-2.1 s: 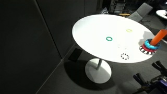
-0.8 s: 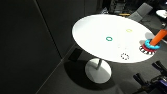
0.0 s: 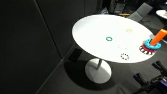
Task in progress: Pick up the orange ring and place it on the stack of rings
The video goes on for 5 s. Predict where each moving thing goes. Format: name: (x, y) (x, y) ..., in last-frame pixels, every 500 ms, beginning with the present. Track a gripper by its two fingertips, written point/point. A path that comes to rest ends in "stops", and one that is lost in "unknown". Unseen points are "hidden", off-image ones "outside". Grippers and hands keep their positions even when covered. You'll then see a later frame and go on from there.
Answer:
orange ring: hidden hidden hidden hidden hidden hidden hidden (156, 32) (159, 30) (163, 28) (166, 25)

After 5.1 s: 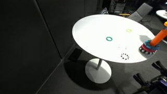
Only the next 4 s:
orange ring: (166, 25) (166, 27) (164, 29) (164, 29) (163, 30) (162, 31) (160, 35) (159, 40) (158, 43)
right gripper: outside outside (165, 27)/(166, 30) (165, 28)/(166, 30) (165, 28)/(166, 30) (164, 29)/(166, 31) (161, 32)/(166, 35) (159, 35)/(166, 38) (157, 36)/(166, 41)

